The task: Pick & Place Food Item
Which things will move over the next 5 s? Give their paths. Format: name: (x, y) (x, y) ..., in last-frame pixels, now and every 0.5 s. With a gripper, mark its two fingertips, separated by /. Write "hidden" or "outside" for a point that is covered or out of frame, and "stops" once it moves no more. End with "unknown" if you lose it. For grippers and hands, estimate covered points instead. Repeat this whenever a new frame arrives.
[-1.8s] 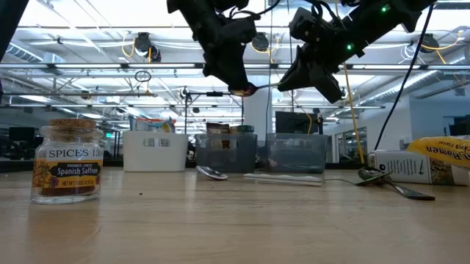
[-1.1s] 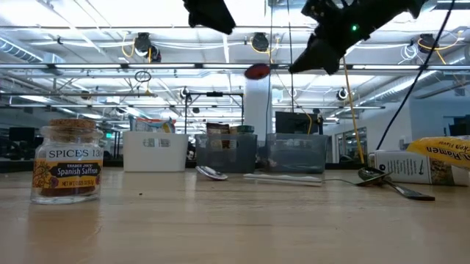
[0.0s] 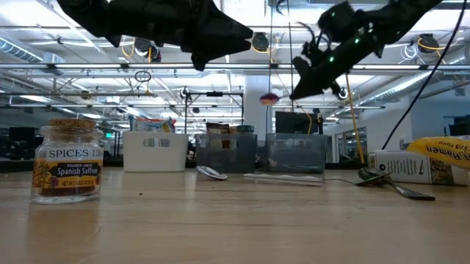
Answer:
iridescent spoon: (292, 96) (280, 83) (274, 72) (275, 66) (276, 65) (276, 66) (277, 67) (279, 71) (274, 72) (269, 71) (269, 70)
robot's left gripper: (251, 44)/(252, 33) (238, 71)/(244, 65) (232, 81)/(239, 77) (241, 63)/(246, 58) (241, 60)/(246, 55) (241, 58)/(244, 55) (243, 57)/(244, 56) (249, 60)/(250, 60) (247, 52)/(247, 52) (241, 57)/(241, 57) (242, 56)/(242, 56)
robot's right gripper: (291, 99)/(291, 99) (274, 95)/(274, 95) (269, 70)/(269, 70) (274, 68)/(274, 68) (274, 67)/(274, 67) (274, 69)/(274, 69) (274, 68)/(274, 69) (273, 62)/(273, 66) (270, 70)/(273, 74) (273, 79)/(279, 73) (268, 73)/(275, 66)

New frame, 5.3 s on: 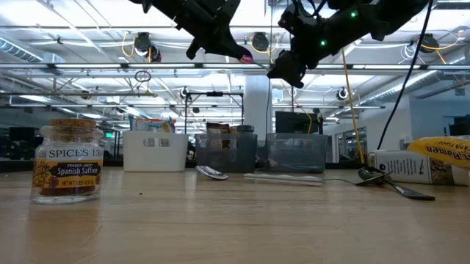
iridescent spoon: (269, 70) (269, 70) (269, 70) (269, 70) (268, 71) (275, 84) (285, 101) (283, 119) (282, 134) (284, 141) (284, 144)
robot's left gripper: (242, 56)/(242, 56) (242, 56)/(242, 56) (242, 56)/(242, 55) (244, 53)/(247, 51) (243, 53)/(250, 48) (233, 58)/(240, 53) (229, 76)/(232, 70) (229, 87)/(232, 81) stops
robot's right gripper: (269, 76)/(275, 70) (268, 77)/(272, 73) (270, 76)/(270, 76) (270, 76)/(270, 76) (270, 77)/(270, 77) (279, 85)/(279, 85) (285, 104)/(285, 104) (284, 125)/(284, 125) (286, 142)/(286, 142) (289, 143)/(289, 143) (292, 145)/(292, 145)

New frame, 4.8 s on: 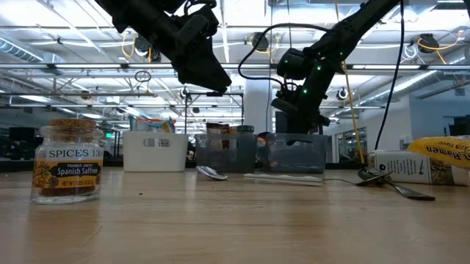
iridescent spoon: (284, 143) (285, 145) (289, 155) (290, 158) stops
robot's left gripper: (227, 90)/(231, 84) (229, 104)/(233, 99) (234, 105)/(238, 99) (234, 105)/(238, 99) (234, 105)/(238, 99) (236, 98)/(240, 93) (205, 62)/(203, 48) (215, 36)/(211, 19) (215, 48)/(216, 34) (214, 55)/(217, 42) (211, 62)/(216, 52)
robot's right gripper: (288, 143)/(288, 143) (290, 146)/(290, 146) (291, 163)/(291, 163) (289, 163)/(290, 163) (283, 158)/(288, 159) (283, 108)/(288, 110) (295, 80)/(297, 87) (318, 7)/(315, 18) outside outside outside

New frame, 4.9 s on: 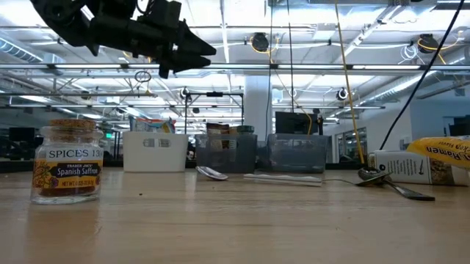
silver spoon with white and teal handle: (259, 177) (259, 177) (259, 177) (259, 177) (259, 177) (265, 173) (262, 149) (272, 74) (274, 69) (276, 66) (277, 65)
robot's left gripper: (212, 61)/(216, 50) (212, 61)/(216, 51) (204, 89)/(203, 80) (191, 120)/(197, 107) (191, 171)/(200, 157) (206, 176)/(212, 169) (214, 131)/(214, 131) (233, 70)/(233, 70) (238, 61)/(238, 61) (240, 59)/(240, 59) (241, 58)/(241, 57)
robot's right gripper: outside outside (273, 5)/(277, 8) (271, 46)/(272, 53) (270, 85)/(272, 92) (272, 85)/(273, 92) (272, 57)/(272, 58) (266, 40)/(270, 31) (267, 66)/(272, 53) (272, 66)/(277, 54) (274, 64)/(276, 60)

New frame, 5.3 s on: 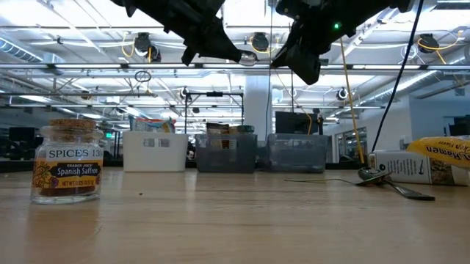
silver spoon with white and teal handle: (278, 64) (278, 64) (278, 61) (283, 59) (282, 64) (278, 72) (285, 62) (292, 68) (291, 68) (291, 74) (297, 98)
robot's left gripper: (241, 57)/(241, 57) (241, 57)/(241, 57) (241, 59)/(243, 56) (219, 73)/(221, 68) (206, 98)/(206, 89) (209, 65)/(209, 51) (208, 74)/(209, 63) (208, 85)/(209, 76) (208, 85)/(210, 76) (208, 85)/(210, 76) (208, 88)/(210, 79)
robot's right gripper: (275, 64)/(275, 63) (275, 64)/(275, 63) (275, 63)/(275, 62) (280, 62)/(280, 61) (272, 71)/(273, 70) (272, 75)/(273, 74) (281, 63)/(281, 63) (284, 70)/(285, 70) (284, 71)/(285, 71) (283, 73)/(284, 73) (288, 105)/(289, 105)

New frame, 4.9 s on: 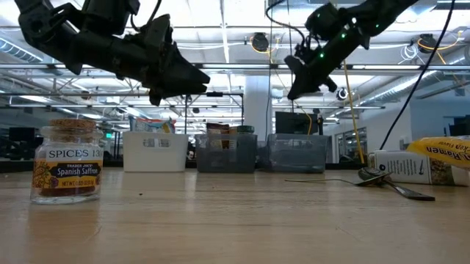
silver spoon with white and teal handle: (297, 93) (297, 119) (296, 136) (295, 144) (296, 149) (296, 149) (293, 154) (291, 157) stops
robot's right gripper: (288, 98)/(289, 98) (285, 124)/(285, 125) (283, 143)/(283, 143) (287, 149)/(288, 149) (288, 154)/(289, 154) (286, 153)/(287, 153) (282, 161)/(283, 161) (281, 161)/(283, 161) (277, 155)/(282, 156) (258, 86)/(261, 91) (276, 44)/(272, 54)

